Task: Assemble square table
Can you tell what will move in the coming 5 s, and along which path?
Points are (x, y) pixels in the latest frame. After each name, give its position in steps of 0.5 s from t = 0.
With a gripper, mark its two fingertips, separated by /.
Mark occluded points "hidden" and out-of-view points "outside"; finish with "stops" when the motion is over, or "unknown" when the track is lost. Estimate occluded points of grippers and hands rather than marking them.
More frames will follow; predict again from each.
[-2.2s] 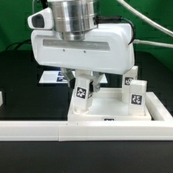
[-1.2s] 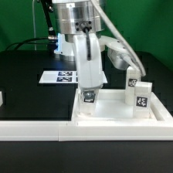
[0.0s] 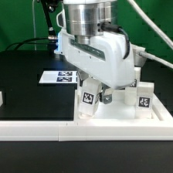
white square tabletop with attached legs: (115, 108) (115, 108) (116, 107) (117, 108) (118, 108) (118, 108) (119, 108) (120, 108) (119, 108) (120, 108) (118, 107)
gripper: (87, 89)/(104, 100) (72, 92)/(103, 98) (82, 93)/(94, 97) (80, 93)/(81, 99) (83, 92)/(80, 97) (87, 86)/(103, 93) (81, 91)/(107, 97) (90, 92)/(98, 96) (95, 93)/(91, 97) (97, 94)/(106, 99) (87, 96)/(108, 99)

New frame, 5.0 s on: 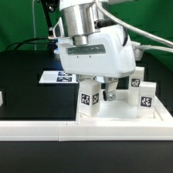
white table leg with markers: (90, 99) (90, 99) (89, 99) (88, 100) (86, 101) (86, 101) (86, 101) (87, 101) (88, 101) (89, 101) (89, 101)
gripper: (87, 96)/(108, 99) (78, 96)/(100, 98) (84, 97)/(92, 99) (87, 94)/(83, 101) (88, 94)/(87, 104) (81, 95)/(98, 103) (81, 95)/(105, 99) (89, 95)/(97, 99) (94, 96)/(93, 103) (100, 96)/(95, 103) (96, 90)/(107, 103)

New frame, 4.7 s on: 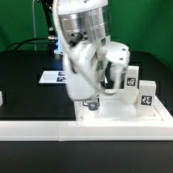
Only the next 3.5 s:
white table leg with markers: (89, 101) (89, 101) (89, 101) (90, 101) (90, 101) (89, 101) (87, 100) (82, 100)
white square tabletop with attached legs: (116, 107) (116, 107) (116, 107) (117, 106) (118, 106) (118, 102) (116, 100) (109, 105)
gripper: (101, 92)/(94, 107) (93, 91)/(108, 103) (77, 93)/(105, 98) (85, 94)/(95, 98) (83, 93)/(87, 99) (86, 92)/(81, 98) (87, 89)/(78, 96) (92, 84)/(73, 100)

